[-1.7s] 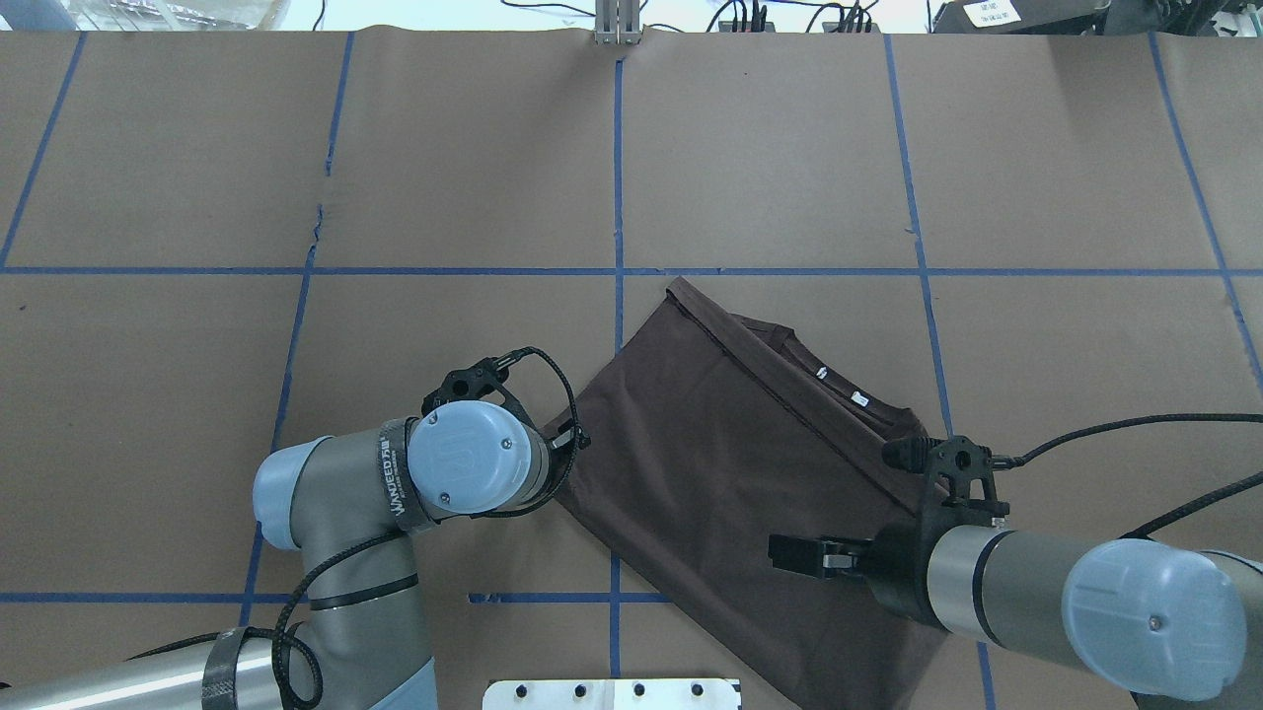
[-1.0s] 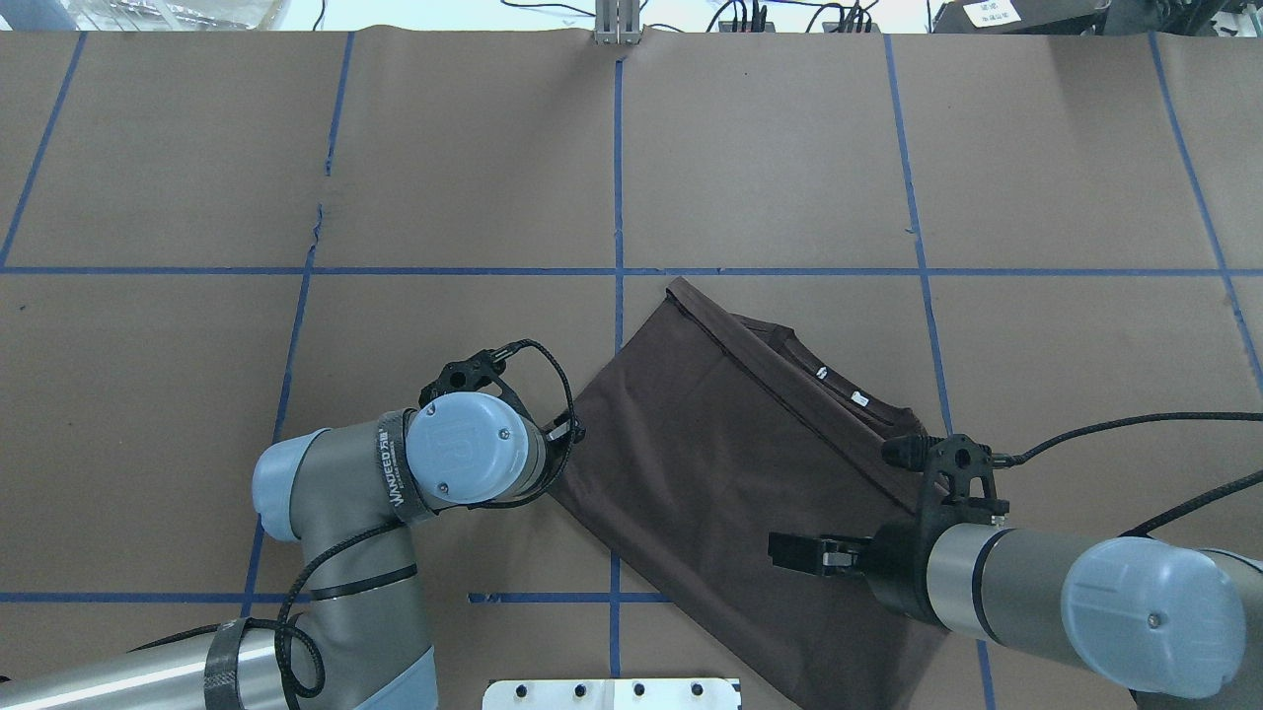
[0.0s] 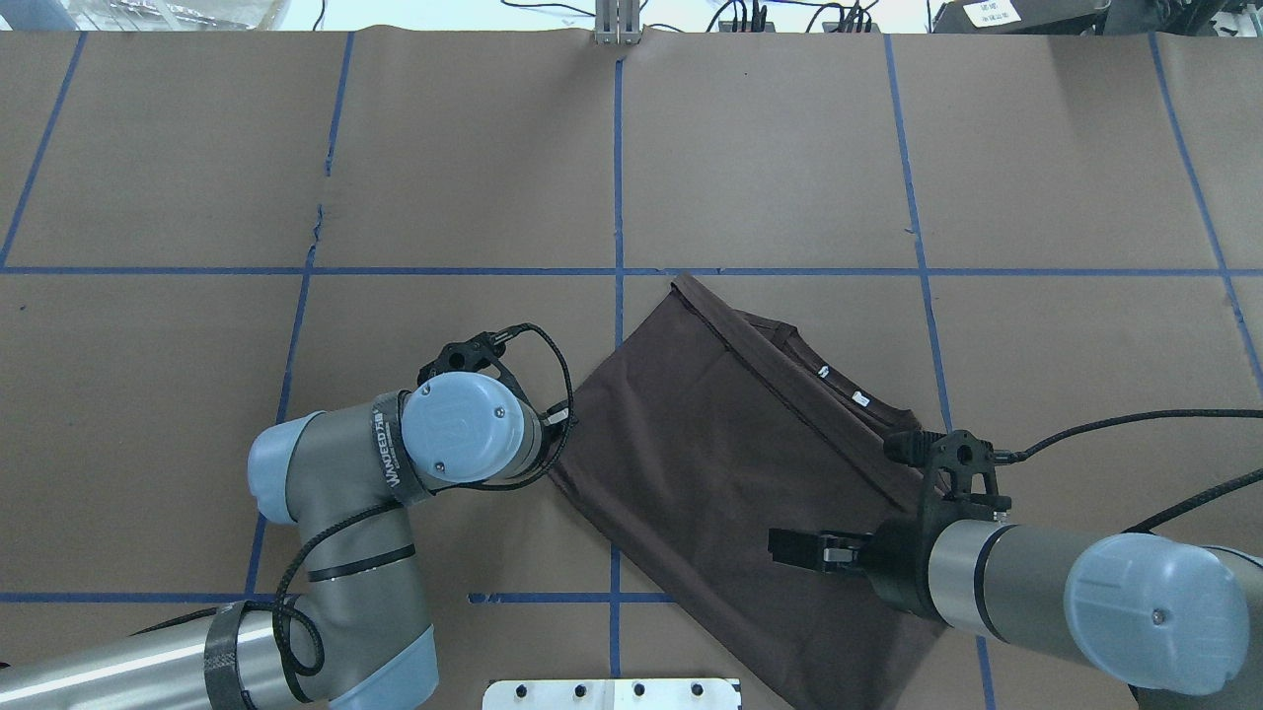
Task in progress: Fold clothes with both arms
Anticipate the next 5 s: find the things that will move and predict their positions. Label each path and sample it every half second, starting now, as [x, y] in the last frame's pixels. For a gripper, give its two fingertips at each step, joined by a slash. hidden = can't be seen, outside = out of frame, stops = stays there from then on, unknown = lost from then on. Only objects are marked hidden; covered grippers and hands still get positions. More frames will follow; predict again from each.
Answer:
dark brown T-shirt: [758, 497] [682, 442] [620, 371] [606, 342] stops
robot's left gripper: [532, 447]/[534, 446] [488, 343]/[489, 343] [470, 213]/[471, 212] [496, 161]/[497, 161] [470, 142]/[512, 127] [439, 149]/[507, 130] [415, 164]/[488, 144] [415, 173]/[489, 153] [417, 173]/[490, 153] [420, 177]/[494, 158] [428, 187]/[501, 168]
robot's right gripper: [772, 539]/[848, 545] [774, 532]/[850, 540] [775, 528]/[851, 535] [777, 523]/[852, 531] [765, 502]/[841, 512] [710, 453]/[789, 457] [672, 441]/[748, 438] [672, 468]/[747, 464] [686, 486]/[761, 480] [713, 484]/[788, 475] [774, 481]/[850, 472]

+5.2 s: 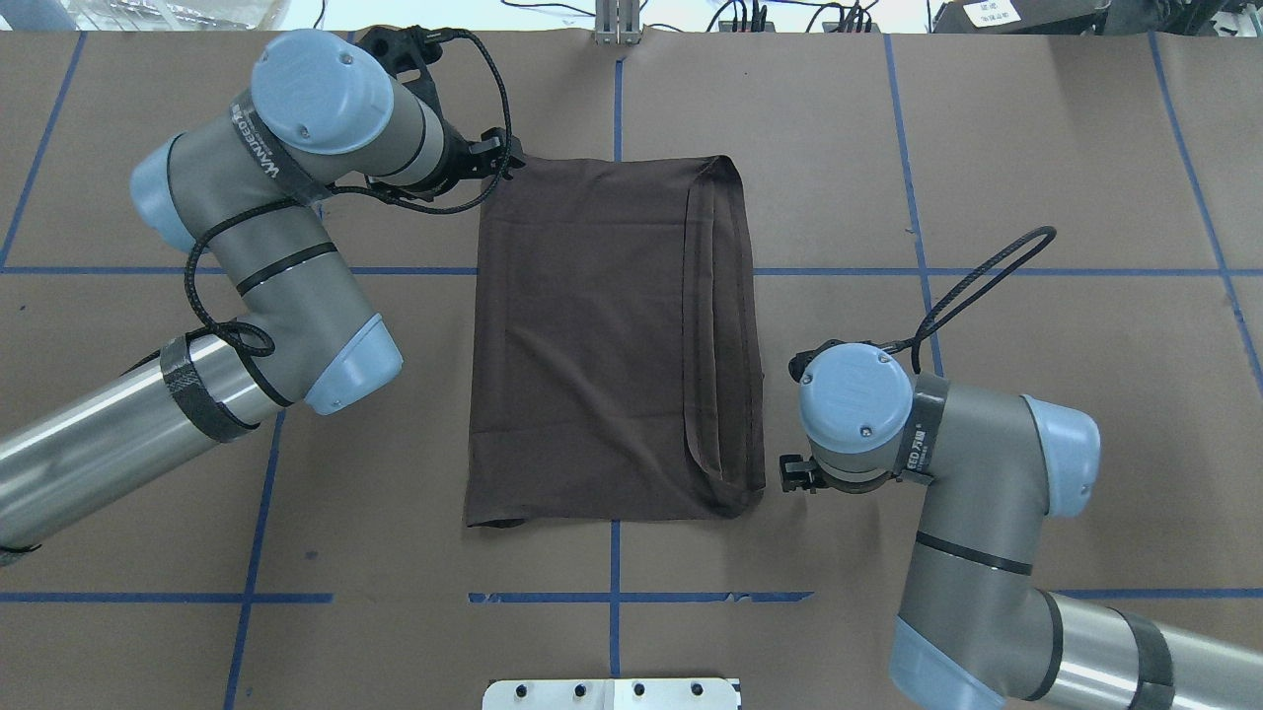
robot's left gripper: [431, 191]/[504, 171] [432, 193]/[505, 174] [429, 195]/[501, 177] [423, 200]/[494, 181] [422, 200]/[493, 182] [422, 200]/[493, 182] [421, 201]/[493, 183] [421, 202]/[493, 183] [421, 203]/[492, 184] [424, 202]/[495, 184] [413, 227]/[484, 208]
robot's right gripper: [808, 484]/[886, 474] [767, 445]/[845, 430] [698, 447]/[771, 430] [690, 462]/[745, 448] [683, 463]/[721, 453] [693, 460]/[708, 456] [698, 458]/[702, 457] [711, 446]/[711, 446] [779, 453]/[780, 453] [771, 440]/[827, 429] [734, 375]/[811, 365]

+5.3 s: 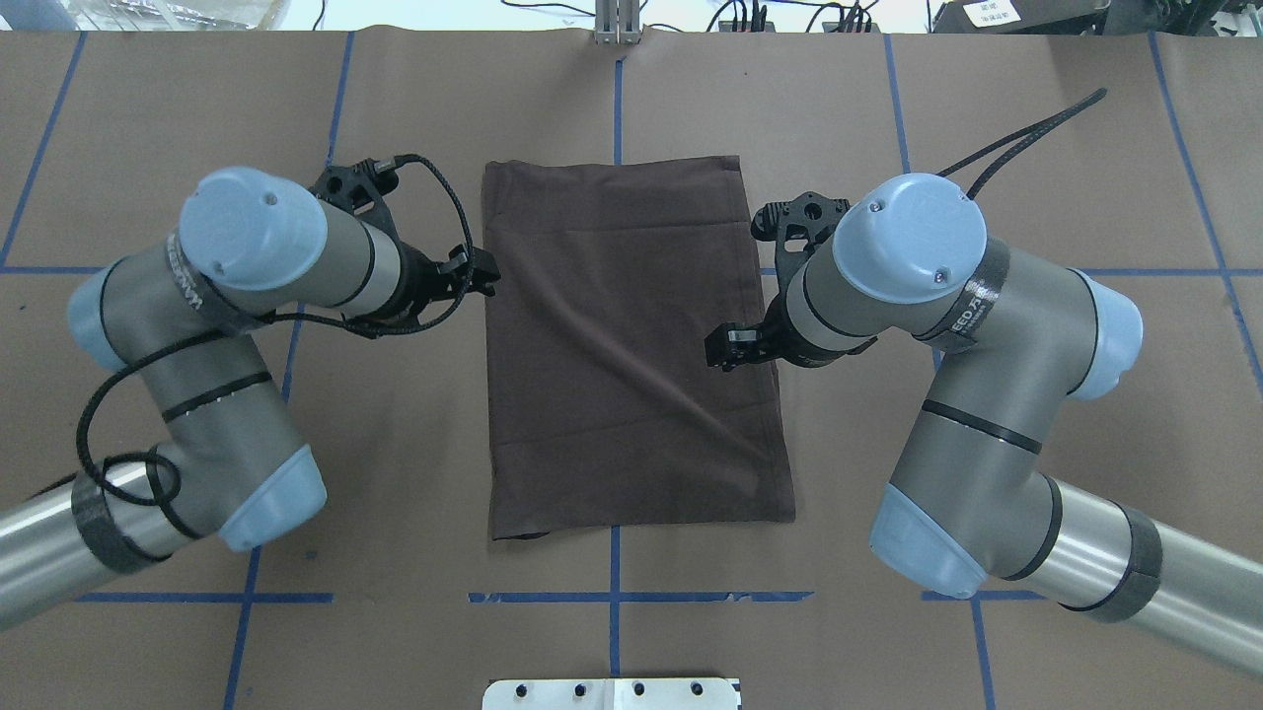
robot's left gripper: [420, 318]/[488, 288] [475, 500]/[540, 459] [476, 529]/[538, 490] [477, 531]/[537, 493] [483, 532]/[537, 498] [510, 518]/[520, 512] [509, 518]/[511, 517] stops
robot's right gripper: [727, 364]/[807, 357] [720, 361]/[801, 359] [719, 361]/[800, 360] [719, 361]/[800, 360] [719, 360]/[800, 359] [720, 360]/[801, 359] [718, 369]/[799, 374] [683, 440]/[760, 473] [690, 489]/[759, 532] [693, 488]/[759, 532] [683, 486]/[748, 531]

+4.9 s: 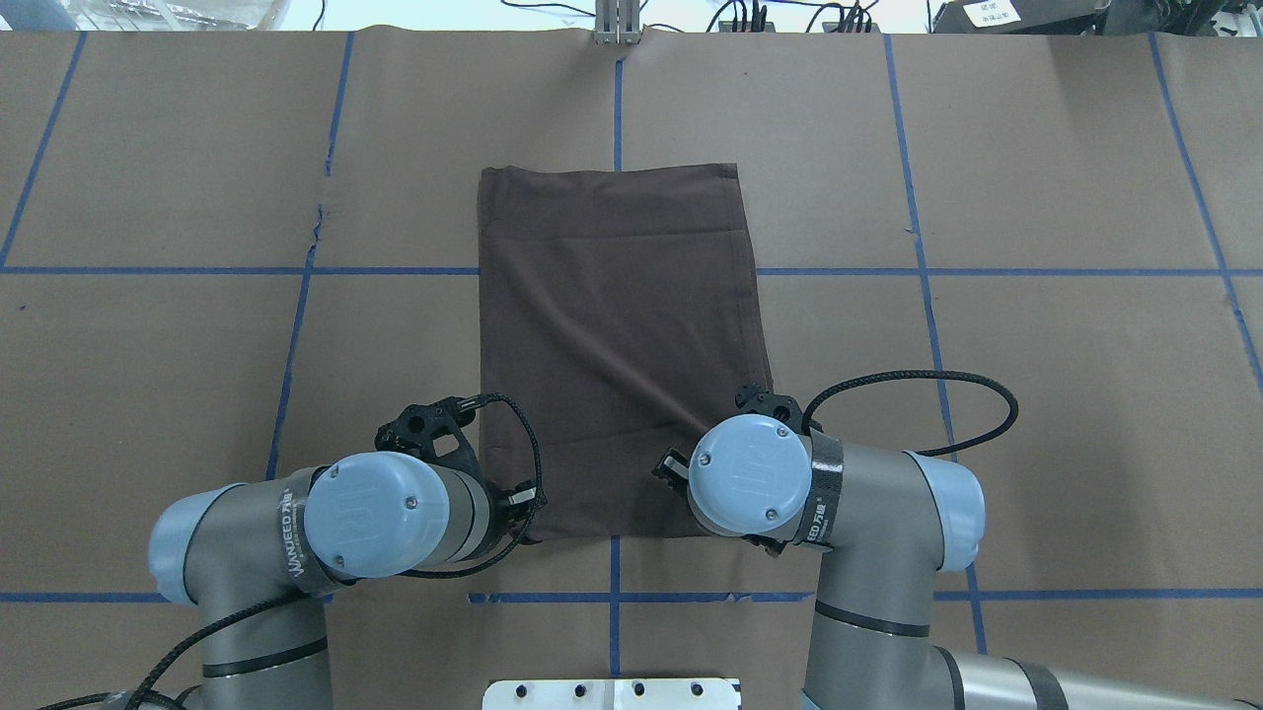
robot's right gripper: [683, 486]/[749, 531] [686, 487]/[750, 531] [694, 490]/[758, 534] [697, 498]/[761, 541] [697, 501]/[757, 540] [701, 500]/[746, 530] [703, 496]/[733, 516] [703, 494]/[703, 494] [695, 484]/[710, 495] [685, 457]/[742, 499] [694, 461]/[756, 504]

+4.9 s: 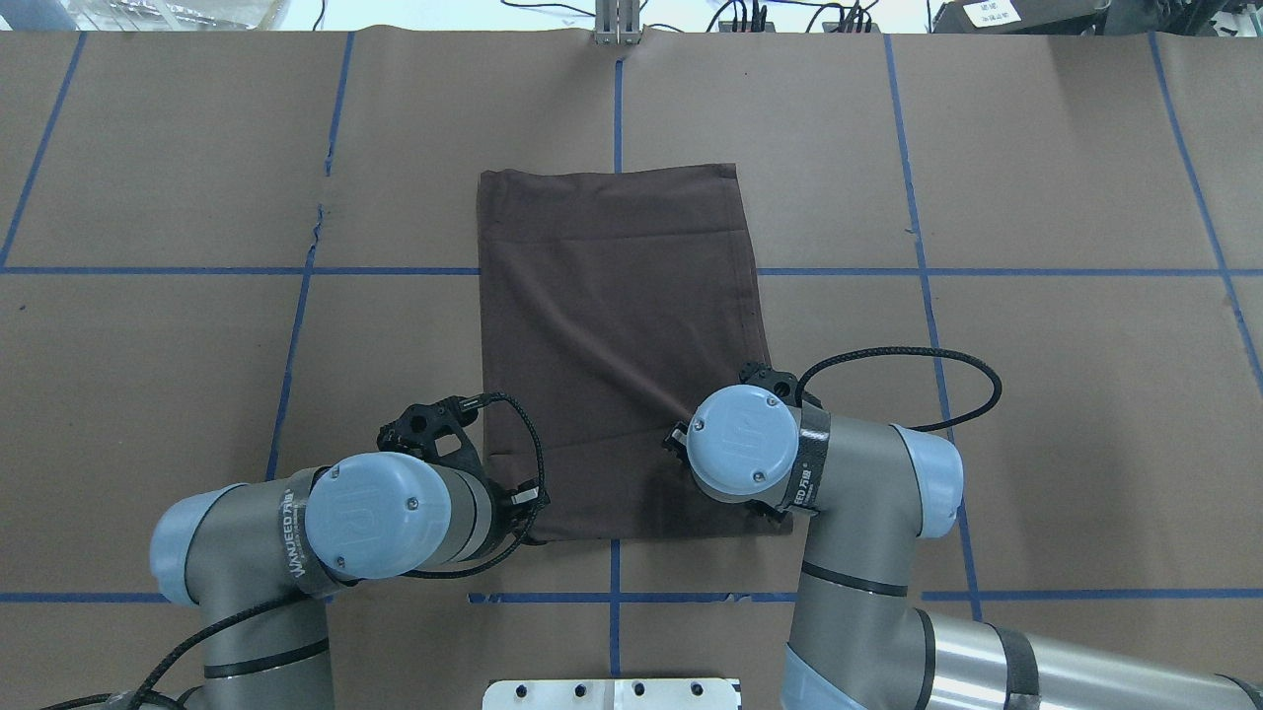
dark brown T-shirt: [624, 357] [624, 357] [624, 357] [624, 357] [625, 359] [626, 361] [626, 361] [623, 372] [618, 436] [614, 422] [618, 365]
robot's left gripper: [508, 516]/[510, 516] [508, 515]/[510, 514] [508, 515]/[510, 514] [508, 514]/[509, 513] [507, 514]/[509, 513] [507, 514]/[509, 513] [508, 514]/[510, 514] [511, 516]/[513, 515] [489, 590]/[491, 589] [519, 558]/[521, 557] [508, 383]/[510, 382]
robot's right gripper: [692, 460]/[754, 503] [695, 462]/[757, 505] [705, 466]/[767, 509] [708, 472]/[758, 506] [710, 479]/[746, 503] [709, 480]/[735, 498] [716, 485]/[720, 487] [711, 495]/[714, 498] [709, 548]/[713, 551] [708, 495]/[712, 497] [702, 352]/[705, 354]

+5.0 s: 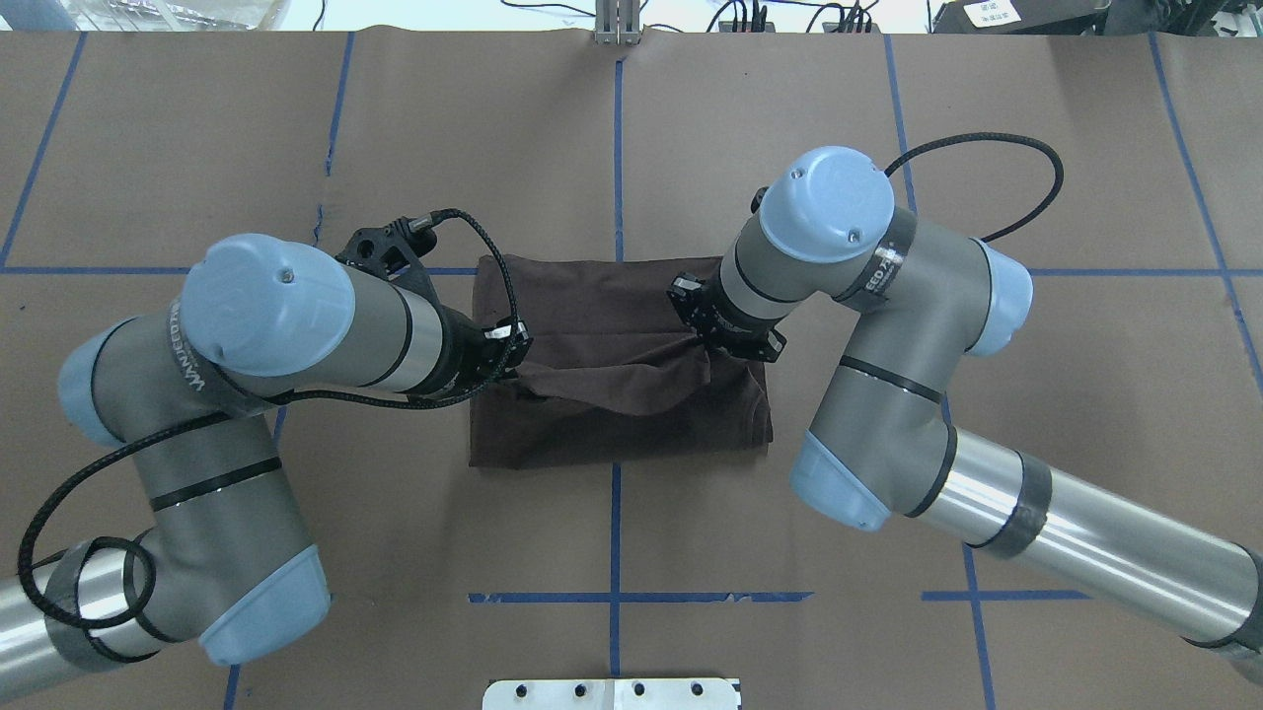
dark brown T-shirt: [618, 363] [618, 353] [618, 342] stops
robot's left gripper: [508, 379]/[510, 378] [507, 321]/[508, 320] [459, 206]/[489, 190] [414, 181]/[476, 152] [367, 189]/[431, 164] [360, 190]/[425, 165] [360, 190]/[425, 165] [358, 187]/[423, 161] [146, 131]/[219, 129] outside outside
robot's right gripper: [701, 348]/[705, 350] [691, 308]/[694, 310] [699, 225]/[727, 241] [698, 177]/[763, 210] [665, 246]/[733, 271] [663, 281]/[729, 301] [705, 262]/[772, 274] [819, 188]/[890, 188] [988, 108]/[1069, 102] outside outside

